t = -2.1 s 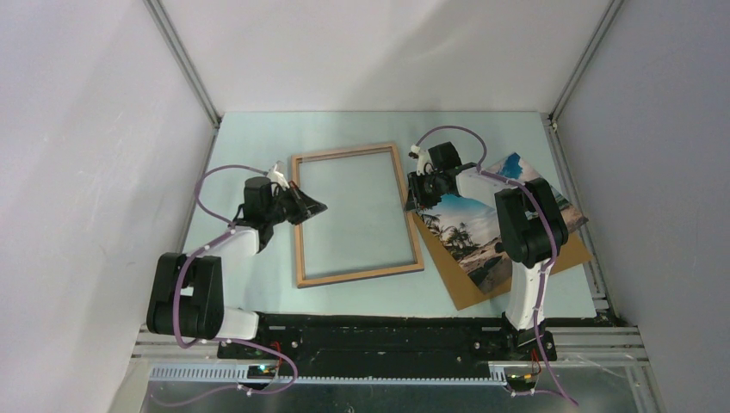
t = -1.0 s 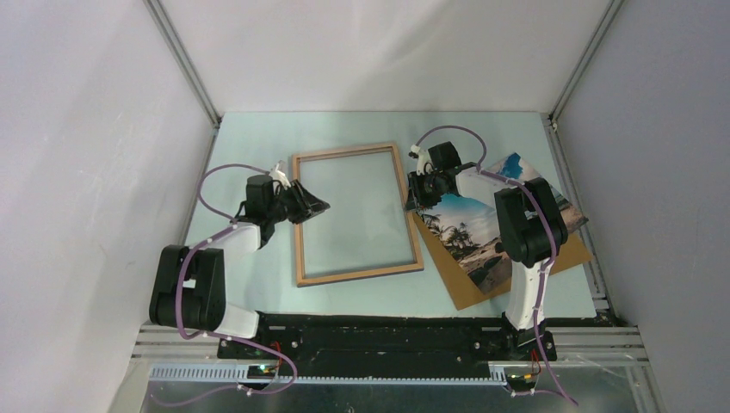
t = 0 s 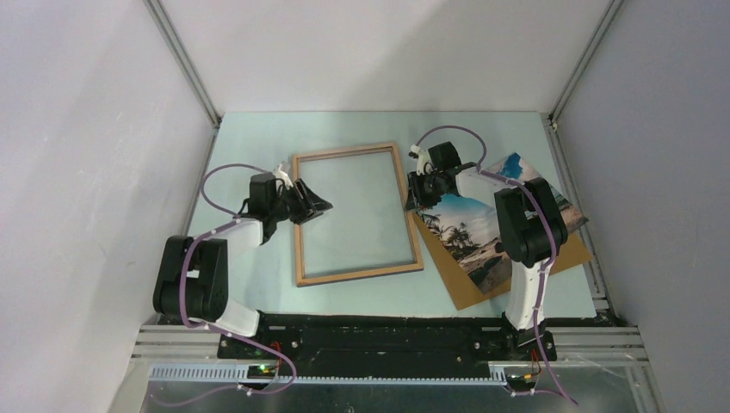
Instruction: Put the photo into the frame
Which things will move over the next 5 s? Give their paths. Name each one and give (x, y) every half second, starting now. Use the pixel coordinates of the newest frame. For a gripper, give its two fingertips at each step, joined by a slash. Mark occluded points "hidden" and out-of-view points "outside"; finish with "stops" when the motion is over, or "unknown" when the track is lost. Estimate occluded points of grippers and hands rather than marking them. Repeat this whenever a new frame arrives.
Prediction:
robot's left gripper: (323, 211)/(331, 205) (323, 212)/(332, 206) (322, 214)/(332, 208) (321, 215)/(331, 209) (321, 216)/(331, 210) (321, 217)/(331, 210) (321, 217)/(332, 210) (320, 219)/(332, 212) (314, 220)/(332, 210) (298, 217)/(322, 207) (289, 214)/(315, 204)
robot's right gripper: (405, 209)/(410, 208) (404, 210)/(411, 208) (400, 207)/(414, 204) (389, 188)/(403, 183) (363, 195)/(375, 186) (346, 203)/(358, 193) (348, 210)/(360, 200) stops

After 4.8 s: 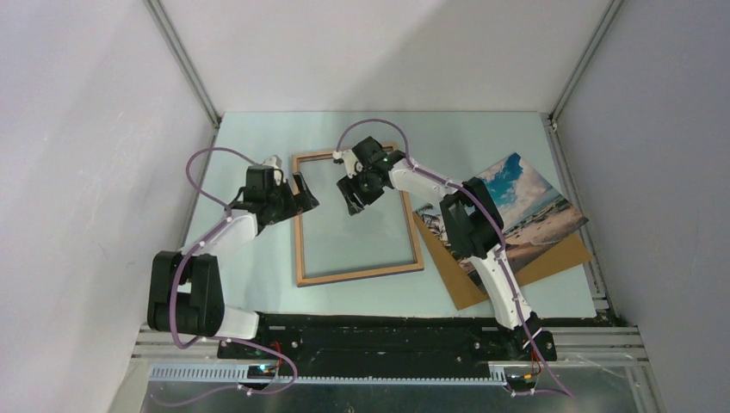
wooden picture frame: (352, 212) (352, 212) (352, 212) (351, 212) (346, 212) (338, 209) stops
clear pane: (352, 212) (352, 212) (352, 212) (351, 212) (346, 212) (338, 209) stops
robot's left gripper: (291, 213)/(316, 203) (287, 210)/(313, 202) (286, 209)/(313, 203) (284, 216)/(312, 210) (282, 219)/(308, 214) (277, 215)/(303, 208) (270, 202)/(298, 196) (293, 171)/(323, 173) (356, 173)/(381, 183) (396, 186)/(417, 196) (415, 200)/(437, 207)
robot's right gripper: (352, 213)/(364, 204) (353, 203)/(370, 190) (397, 215)/(417, 203) (407, 251)/(424, 238) (396, 261)/(410, 248) (384, 255)/(397, 242) (394, 237)/(411, 223) (448, 210)/(475, 201) (521, 207)/(552, 214) (554, 215)/(584, 227) (557, 226)/(587, 239)

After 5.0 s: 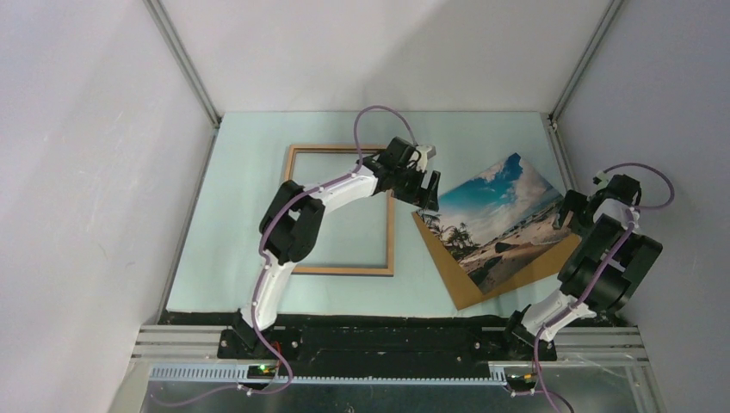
beach photo: (501, 219) (501, 219) (498, 219) (497, 218) (495, 218) (483, 216) (477, 215) (477, 213) (478, 210) (484, 199) (474, 178)
robot's left gripper: (415, 200)/(437, 208) (417, 199)/(439, 205) (416, 202)/(439, 208) (417, 203)/(439, 208) (417, 203)/(440, 209) (418, 204)/(440, 209) (418, 204)/(440, 210) (419, 204)/(440, 210) (419, 206)/(441, 211) (414, 195)/(438, 201) (414, 164)/(443, 177)
robot's right gripper: (556, 227)/(586, 240) (555, 224)/(582, 236) (546, 214)/(572, 226) (549, 211)/(571, 224) (549, 205)/(570, 219) (539, 190)/(554, 204) (531, 188)/(543, 200) (520, 189)/(529, 199) (518, 192)/(518, 192) (522, 172)/(522, 172) (503, 150)/(503, 150)

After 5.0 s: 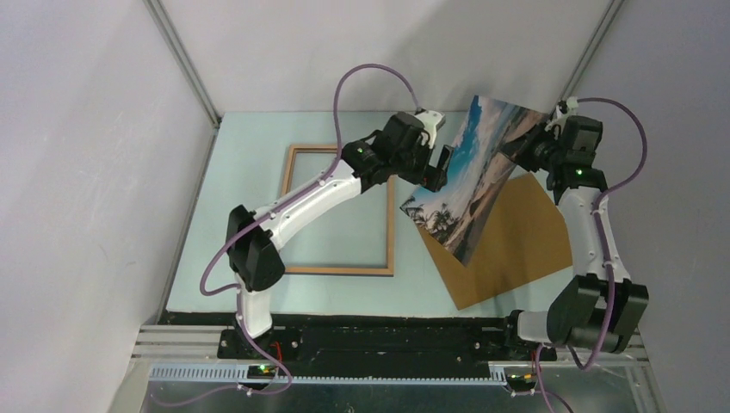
beach photo: (473, 176) (470, 163) (477, 166) (480, 164) (481, 165) (480, 160) (472, 158) (445, 159) (385, 163) (350, 183) (334, 195)
robot's left gripper: (415, 166)/(445, 180) (441, 167)/(472, 188) (460, 181)/(487, 207) (466, 177)/(483, 196) (474, 186)/(475, 187) (475, 186)/(475, 186) (472, 170)/(472, 170) (438, 151)/(438, 151) (371, 162)/(371, 162) (313, 171)/(313, 171) (306, 180)/(306, 180)
robot's right gripper: (501, 148)/(501, 148) (495, 138)/(495, 138) (497, 140)/(497, 140) (500, 138)/(500, 138) (500, 140)/(500, 140) (499, 128)/(520, 149) (530, 132)/(548, 155) (550, 122)/(567, 145) (520, 122)/(540, 142) (497, 138)/(520, 155) (490, 143)/(514, 158)

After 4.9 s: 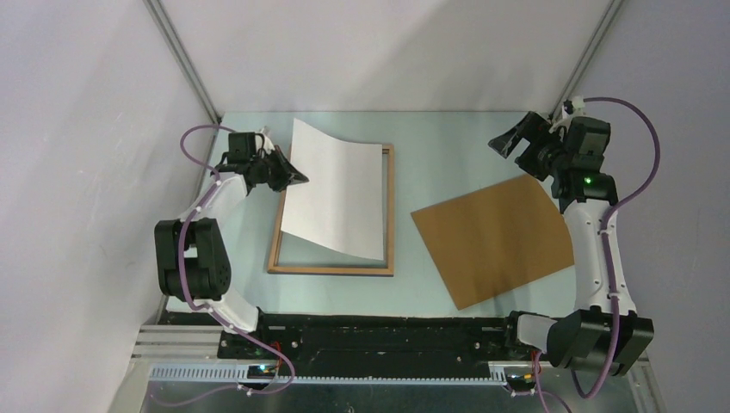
robot's left gripper: (307, 180)/(307, 180) (303, 189)/(303, 189) (303, 192)/(303, 192) (306, 199)/(306, 199) (306, 197)/(306, 197) (307, 200)/(307, 200) (303, 203)/(308, 200) (293, 208)/(310, 198) (282, 205)/(303, 195) (297, 198)/(320, 192) (327, 208)/(349, 207)
robot's right gripper: (491, 142)/(515, 158) (477, 155)/(503, 167) (473, 168)/(498, 178) (472, 167)/(498, 177) (472, 168)/(498, 177) (472, 168)/(498, 177) (472, 168)/(498, 177) (472, 168)/(498, 177) (472, 168)/(498, 177) (478, 171)/(506, 177) (493, 192)/(524, 195)

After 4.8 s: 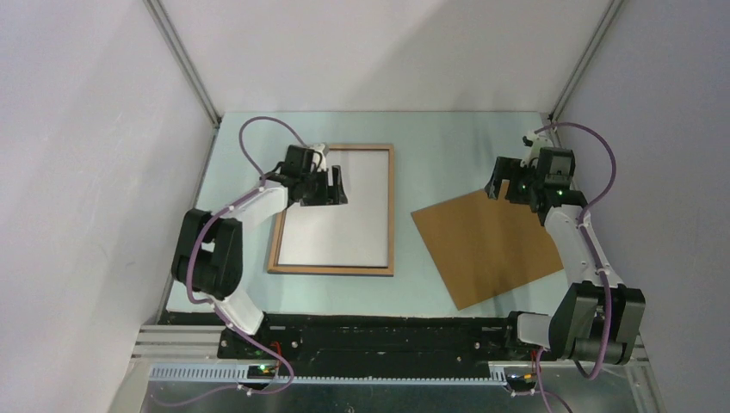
brown backing board: (498, 237) (498, 237) (498, 237) (498, 237) (498, 237) (498, 237) (498, 237) (498, 237) (496, 236) (489, 228) (480, 220)
robot's left gripper: (323, 202)/(345, 201) (327, 212)/(349, 211) (326, 214)/(348, 213) (324, 213)/(346, 212) (323, 207)/(346, 205) (338, 195)/(361, 200) (393, 181)/(415, 191) (416, 192)/(437, 197) (419, 205)/(440, 207) (418, 212)/(438, 215) (414, 221)/(433, 224)
robot's right gripper: (487, 188)/(518, 191) (501, 194)/(531, 199) (503, 194)/(533, 199) (503, 194)/(533, 199) (510, 197)/(541, 202) (539, 222)/(570, 230) (551, 261)/(582, 266) (540, 278)/(569, 281) (542, 264)/(570, 266) (537, 239)/(565, 241) (518, 205)/(544, 205)

